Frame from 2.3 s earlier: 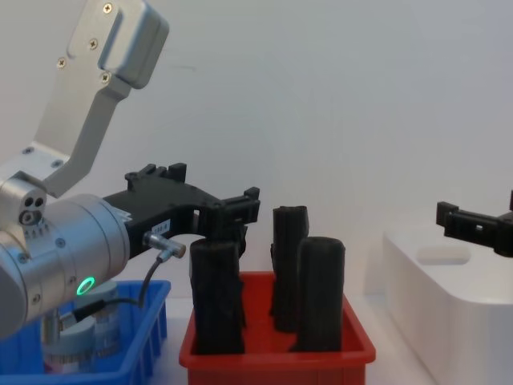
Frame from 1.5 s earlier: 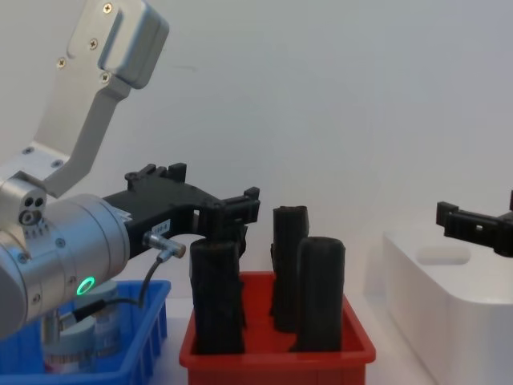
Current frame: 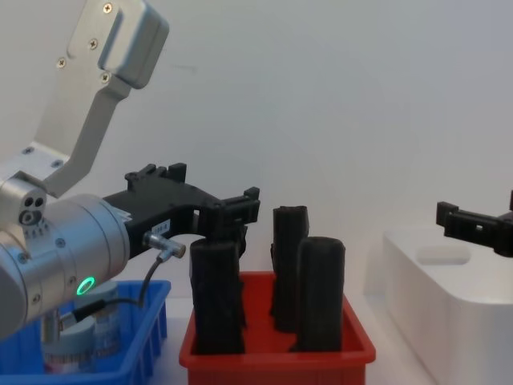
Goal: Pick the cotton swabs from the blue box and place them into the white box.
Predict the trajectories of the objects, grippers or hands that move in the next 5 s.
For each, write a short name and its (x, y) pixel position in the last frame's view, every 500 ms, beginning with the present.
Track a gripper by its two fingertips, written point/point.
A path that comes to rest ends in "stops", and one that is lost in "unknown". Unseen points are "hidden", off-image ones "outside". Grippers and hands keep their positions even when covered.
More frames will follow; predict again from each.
black garbage bag roll: (320, 306) (320, 306) (320, 306) (320, 306) (320, 306) (320, 306) (320, 306) (320, 306) (321, 298) (324, 285) (347, 218)
right gripper: (444, 213)/(511, 201) (444, 213)/(511, 201) (438, 218)/(507, 205) (410, 244)/(475, 226) (380, 268)/(440, 250) (335, 272)/(396, 255) (303, 275)/(361, 254) (287, 278)/(341, 254) (289, 269)/(337, 247) (300, 250)/(340, 233) (329, 173)/(366, 162)

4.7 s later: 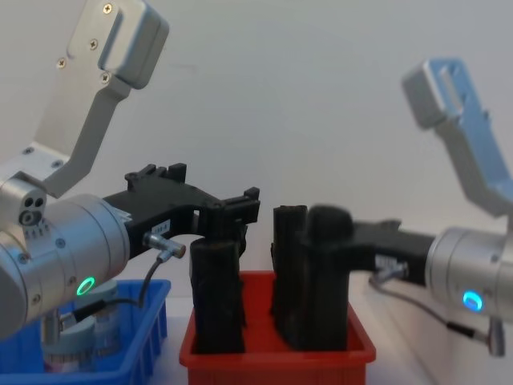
black garbage bag roll: (325, 280) (361, 176) (441, 109) (498, 152) (511, 245) hidden hidden hidden hidden hidden hidden
left gripper: (179, 171)/(252, 196) (179, 171)/(252, 196) (179, 171)/(252, 196) (179, 171)/(252, 196) (179, 171)/(252, 196) (163, 173)/(237, 198) (87, 183)/(166, 207) (43, 211)/(122, 233) (20, 251)/(95, 270) (18, 278)/(88, 294) (35, 291)/(102, 308)
right gripper: (305, 242)/(341, 227) (345, 128)/(382, 118) (429, 57)/(468, 51) (493, 85)/(511, 80) (503, 126)/(511, 119) (498, 138)/(511, 131) (498, 141)/(511, 134) stops

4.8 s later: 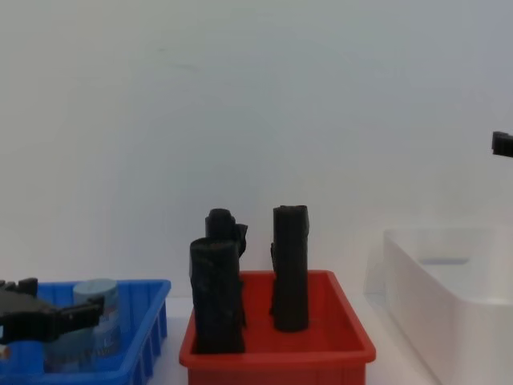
cotton swab jar with blue lid: (70, 353) (70, 353) (70, 353) (70, 353) (70, 353) (73, 353) (78, 338) (104, 260) (137, 176) (197, 74) (264, 9)
left gripper: (30, 286)/(98, 304) (42, 299)/(108, 315) (40, 308)/(106, 323) (42, 315)/(107, 331) (46, 320)/(106, 334) (54, 322)/(101, 332) (59, 305)/(106, 318) (82, 223)/(131, 238) (111, 134)/(163, 152) (166, 35)/(222, 52) (231, 0)/(290, 0)
right gripper: (499, 143)/(511, 136) (499, 143)/(511, 136) (499, 143)/(511, 136) (499, 143)/(511, 136) (499, 143)/(511, 136) (499, 143)/(511, 136) (499, 143)/(511, 136) (482, 140)/(511, 130) (458, 139)/(505, 125) (400, 152)/(458, 127) (335, 190)/(384, 146)

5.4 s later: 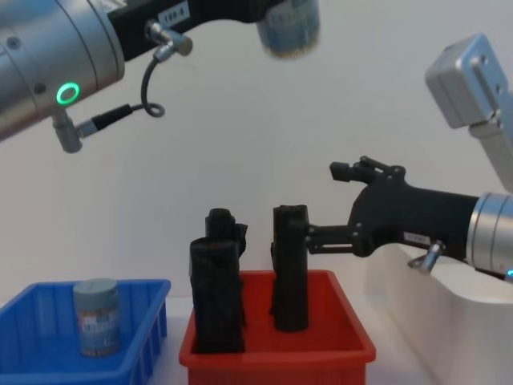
cotton swab jar with blue lid: (285, 6) (287, 37) (288, 67) (291, 84) (293, 98) (294, 100) (295, 100) (296, 100) (319, 104) (376, 120) (434, 160)
left gripper: (252, 0)/(313, 0) (255, 10)/(314, 19) (258, 20)/(316, 38) (262, 34)/(319, 54) (265, 50)/(321, 69) (267, 52)/(323, 71) (268, 53)/(324, 72) (260, 53)/(329, 77) (256, 54)/(333, 79) stops
right gripper: (295, 227)/(338, 171) (291, 209)/(335, 152) (286, 191)/(332, 134) (284, 169)/(331, 113) (283, 148)/(332, 92) (281, 145)/(327, 97) (283, 141)/(321, 104) (284, 141)/(322, 104) (306, 144)/(346, 109) (360, 156)/(402, 127) (415, 189)/(458, 167)

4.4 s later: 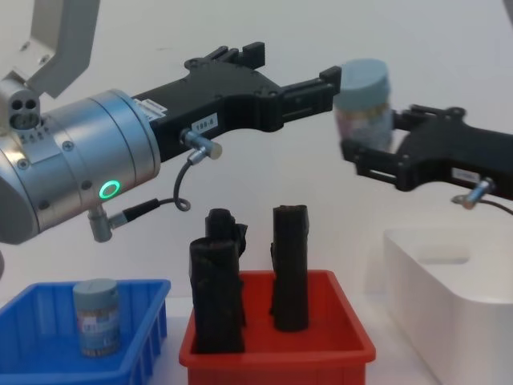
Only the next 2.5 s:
cotton swab jar with blue lid: (364, 112) (423, 152) (481, 192) (502, 205) (471, 298) hidden
right gripper: (349, 149)/(391, 120) (404, 182)/(447, 159) (459, 216)/(502, 198) (479, 224)/(511, 209) (471, 201)/(511, 192) (467, 194)/(511, 184)

